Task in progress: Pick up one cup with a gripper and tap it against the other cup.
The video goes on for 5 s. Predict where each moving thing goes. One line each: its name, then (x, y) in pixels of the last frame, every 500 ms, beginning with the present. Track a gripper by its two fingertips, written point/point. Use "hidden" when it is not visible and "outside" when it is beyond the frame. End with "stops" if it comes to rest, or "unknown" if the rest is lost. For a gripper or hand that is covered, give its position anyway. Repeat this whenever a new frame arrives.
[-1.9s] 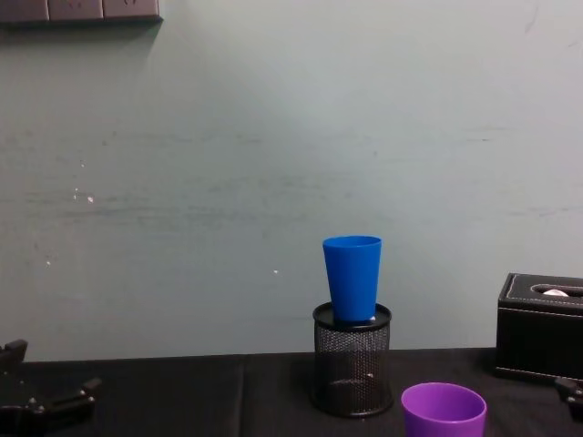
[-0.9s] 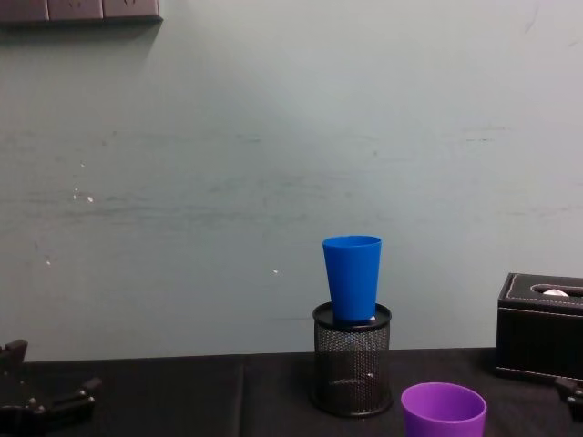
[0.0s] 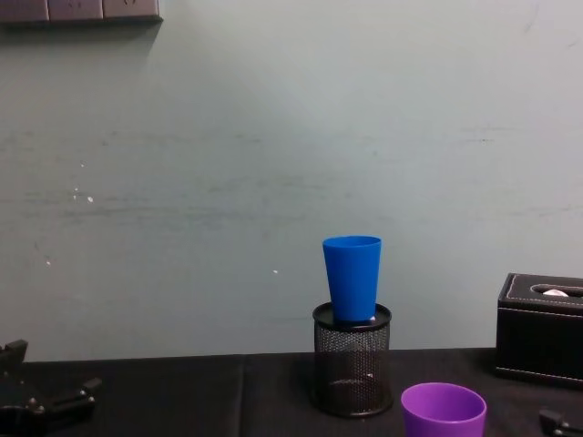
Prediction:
robot's right gripper: (546, 420)/outside outside/(581, 407) outside/(542, 416) outside/(506, 421) outside/(482, 409) outside/(463, 398) outside/(461, 399) (413, 433)/(454, 403) stops

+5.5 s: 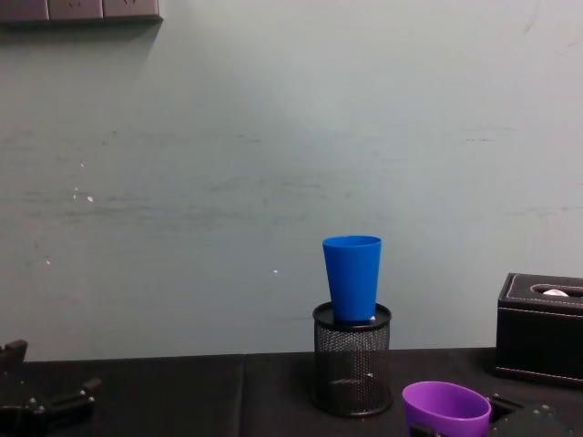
purple plastic cup: (445, 425) (446, 413) (452, 383) (465, 345) (474, 333) (475, 330) (475, 330) (460, 314) (441, 295) (427, 284) (416, 278)
robot's right gripper: (414, 433)/(454, 403) (416, 414)/(456, 386) (419, 375)/(461, 349) (435, 322)/(480, 301) (442, 314)/(488, 294) (441, 315)/(487, 294) (441, 315)/(487, 295) (431, 304)/(476, 285) (414, 282)/(458, 266) (400, 267)/(442, 254) (390, 262)/(431, 247)

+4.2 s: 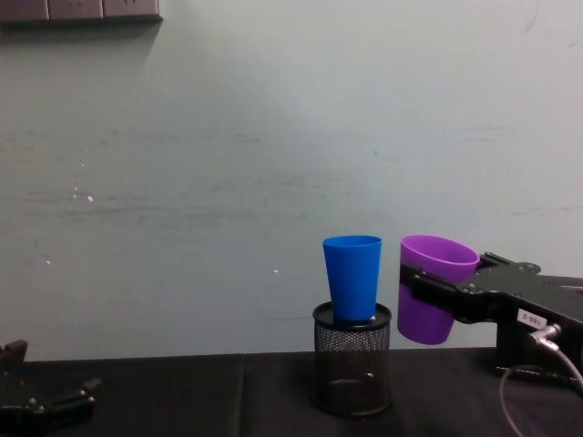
purple plastic cup: (434, 288) (423, 281) (411, 275) (398, 269) (390, 265) (385, 259) (383, 260) (390, 263) (403, 267) (412, 267) (416, 268)
robot's right gripper: (405, 272)/(448, 257) (399, 265)/(440, 251) (384, 260)/(424, 245) (371, 253)/(410, 237) (365, 251)/(403, 236) (361, 245)/(398, 230) (359, 246)/(396, 231) (366, 250)/(404, 235) (374, 256)/(413, 240) (387, 252)/(427, 235) (388, 253)/(428, 236)

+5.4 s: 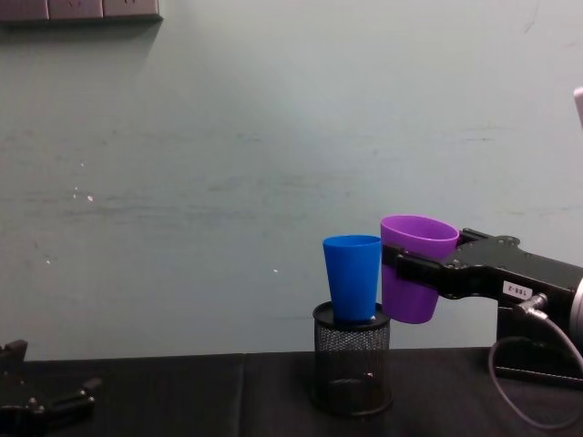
purple plastic cup: (415, 268) (417, 269) (419, 269) (433, 281) (446, 292) (454, 312) (457, 339) (459, 362) (458, 381) (456, 401) (456, 415)
robot's right gripper: (387, 252)/(428, 235) (387, 252)/(428, 235) (390, 255)/(431, 237) (407, 257)/(448, 237) (415, 272)/(457, 251) (421, 296)/(462, 274) (427, 331)/(468, 308) (428, 347)/(469, 323) (428, 368)/(469, 344) (425, 393)/(466, 368) (425, 415)/(465, 389)

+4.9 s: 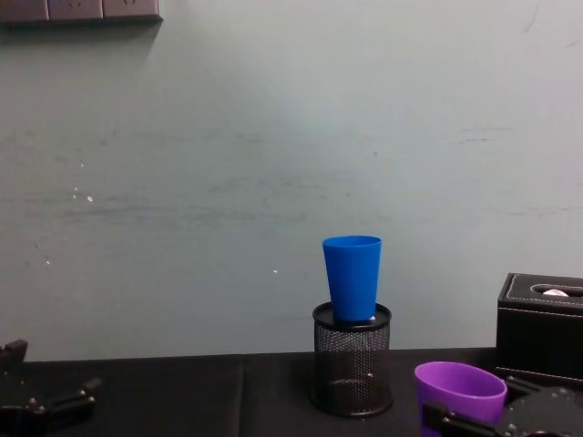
purple plastic cup: (457, 413) (452, 423) (453, 428) stops
robot's right gripper: (426, 412)/(467, 386) (420, 428)/(459, 401) (421, 435)/(460, 408) (422, 435)/(461, 407) (422, 435)/(461, 407) (422, 435)/(461, 407) (422, 435)/(461, 407) (422, 435)/(461, 407) outside/(465, 405) outside/(470, 403) (414, 424)/(468, 385)

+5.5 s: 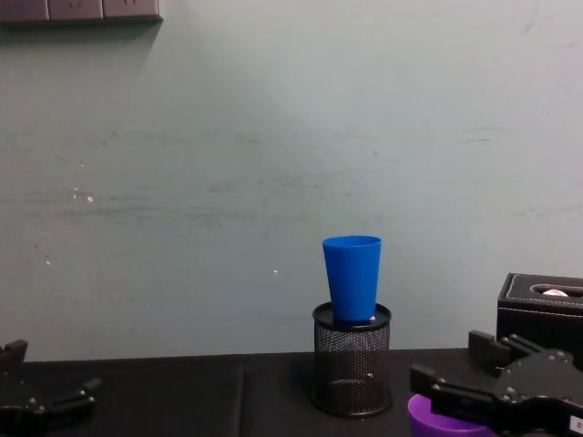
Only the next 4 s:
robot's right gripper: (413, 378)/(468, 342) (412, 379)/(468, 343) (426, 374)/(483, 342) (470, 356)/(532, 331) (513, 348)/(578, 327) (503, 360)/(566, 340) (486, 392)/(546, 370) (485, 411)/(544, 389) (485, 412)/(544, 390)

